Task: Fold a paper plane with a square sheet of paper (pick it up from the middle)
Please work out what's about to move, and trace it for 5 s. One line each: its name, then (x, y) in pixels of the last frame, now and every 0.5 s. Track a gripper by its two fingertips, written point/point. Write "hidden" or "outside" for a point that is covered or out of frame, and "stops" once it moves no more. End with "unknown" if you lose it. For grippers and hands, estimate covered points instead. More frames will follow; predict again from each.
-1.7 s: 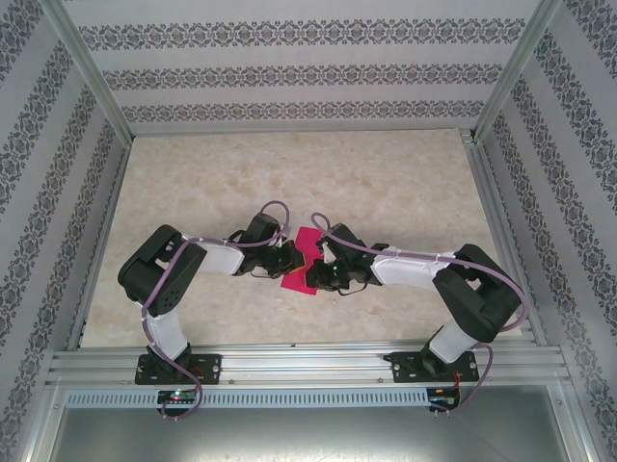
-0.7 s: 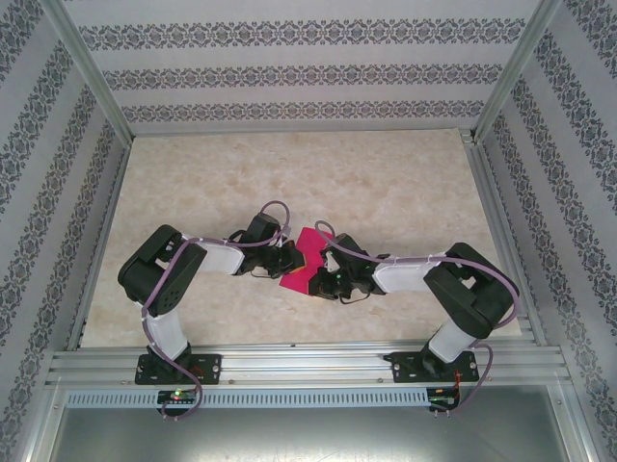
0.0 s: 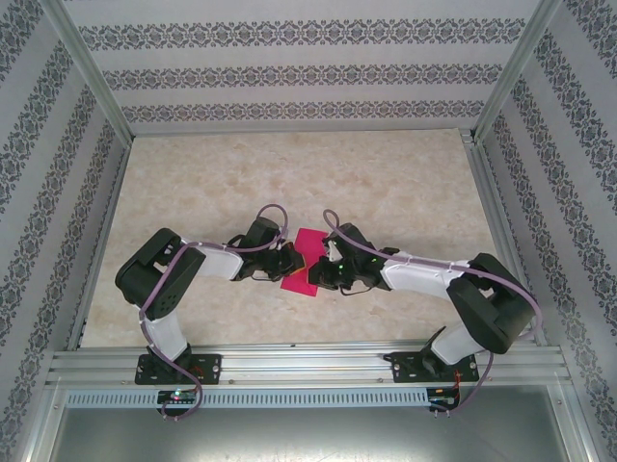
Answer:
robot's left gripper: (304, 266)/(305, 266) (304, 266)/(304, 266) (303, 267)/(304, 267) (308, 270)/(310, 269) (304, 267)/(306, 267) (297, 262)/(299, 261) (287, 255)/(289, 254) (290, 249)/(292, 248) (298, 266)/(299, 265) stops
robot's right gripper: (309, 281)/(310, 282) (307, 288)/(308, 288) (308, 289)/(308, 289) (308, 289)/(308, 289) (309, 288)/(309, 288) (308, 288)/(308, 288) (308, 287)/(308, 287) (308, 287)/(308, 287) (308, 287)/(308, 287) (314, 292)/(314, 292) (317, 291)/(317, 291)

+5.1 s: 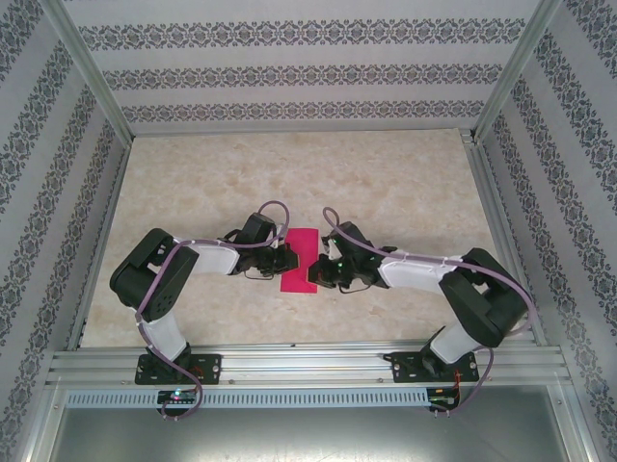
robot's left gripper: (297, 266)/(298, 265) (297, 266)/(298, 265) (297, 265)/(298, 265) (297, 265)/(298, 265) (297, 265)/(298, 265) (296, 265)/(298, 265) (301, 268)/(301, 268) (304, 277)/(304, 276) (303, 276)/(304, 276) (298, 269)/(298, 269) (285, 258)/(286, 258)
robot's right gripper: (309, 280)/(309, 280) (301, 279)/(301, 279) (303, 281)/(303, 281) (316, 294)/(316, 294) (307, 278)/(307, 278) (309, 285)/(309, 285) stops

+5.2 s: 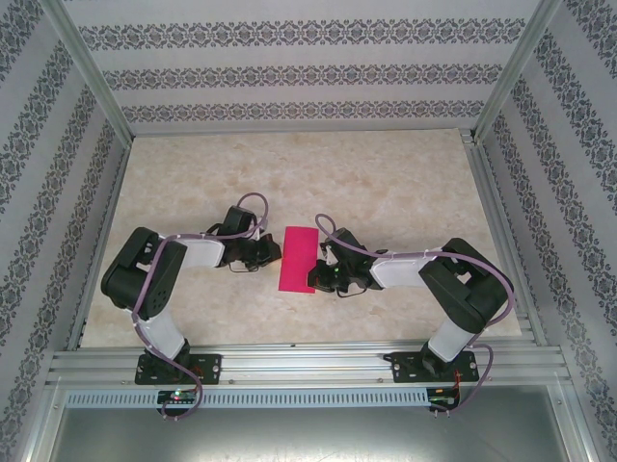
robot's left gripper: (281, 256)/(282, 256) (289, 256)/(290, 256) (295, 262)/(296, 261) (295, 261)/(295, 261) (295, 262)/(296, 261) (295, 262)/(296, 261) (295, 262)/(296, 261) (295, 262)/(296, 261) (294, 261)/(295, 261) (293, 260)/(294, 259) (289, 251)/(292, 250)
robot's right gripper: (309, 285)/(309, 285) (310, 285)/(310, 285) (310, 285)/(310, 285) (309, 287)/(309, 287) (324, 294)/(328, 295) (312, 269)/(321, 273) (311, 268)/(319, 273) (311, 268)/(319, 273) (309, 262)/(316, 267) (306, 260)/(313, 265) (305, 261)/(306, 262)

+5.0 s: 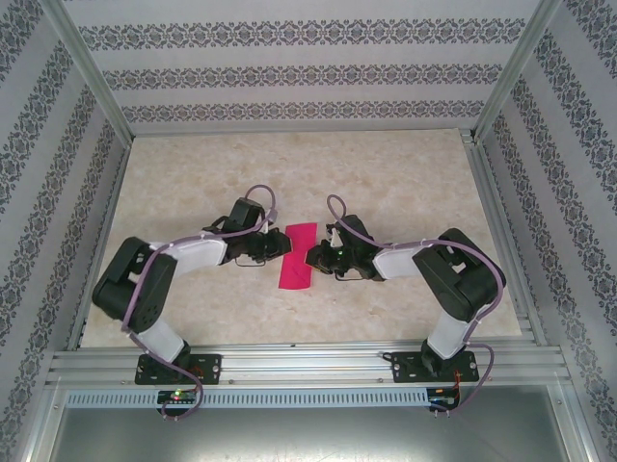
red folded paper sheet: (299, 255) (334, 229) (326, 240) (318, 252) (313, 256) (310, 255) (306, 256) stops
robot's left gripper: (289, 251)/(292, 249) (245, 239)/(254, 236) (212, 253)/(225, 248) (202, 267)/(217, 263) (208, 273)/(224, 268) (218, 277)/(235, 271) (238, 267)/(253, 260) (274, 236)/(285, 231) (289, 237)/(297, 233) stops
robot's right gripper: (305, 261)/(306, 262) (338, 240)/(338, 240) (359, 244)/(360, 244) (287, 261)/(302, 257) (309, 253)/(316, 255) (306, 258)/(312, 261) (300, 259)/(306, 264) (320, 250)/(332, 256) (313, 248)/(326, 255) (305, 245)/(315, 252) (312, 253)/(322, 260)

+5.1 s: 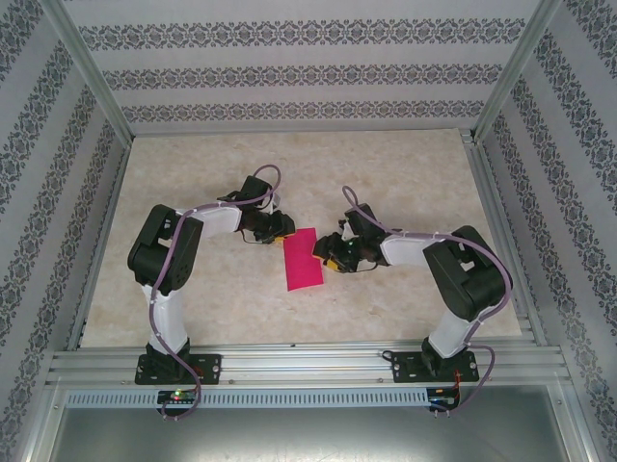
robot's left gripper: (286, 237)/(294, 233) (286, 237)/(294, 233) (282, 227)/(293, 223) (284, 264)/(300, 269) (301, 283)/(319, 303) (305, 281)/(318, 296) (311, 284)/(312, 285) (302, 281)/(303, 282) (302, 281)/(302, 281) (301, 279)/(302, 280) (301, 274)/(303, 274)
robot's right gripper: (314, 255)/(324, 263) (306, 246)/(312, 252) (313, 246)/(313, 246) (315, 245)/(319, 250) (312, 244)/(315, 248) (314, 247)/(318, 251) (319, 249)/(323, 253) (328, 238)/(334, 243) (312, 239)/(315, 241) (316, 251)/(319, 252) (316, 251)/(319, 251)

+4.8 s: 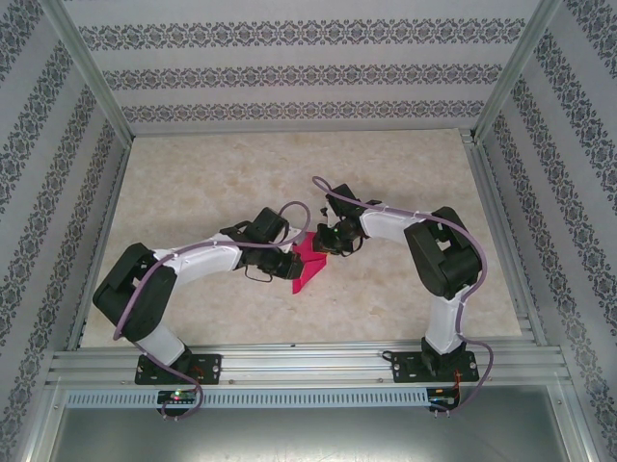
robot's left gripper: (300, 273)/(302, 273) (303, 276)/(305, 277) (303, 275)/(305, 276) (300, 273)/(308, 275) (301, 274)/(316, 284) (309, 286)/(323, 307) (308, 282)/(317, 296) (315, 282)/(316, 283) (305, 280)/(306, 280) stops
robot's right gripper: (316, 251)/(319, 251) (317, 247)/(323, 249) (323, 256)/(335, 262) (309, 253)/(319, 263) (309, 252)/(318, 261) (308, 252)/(317, 261) (308, 251)/(317, 260) (313, 252)/(322, 261) (321, 246)/(331, 256) (318, 235)/(323, 237) (309, 248)/(313, 249)

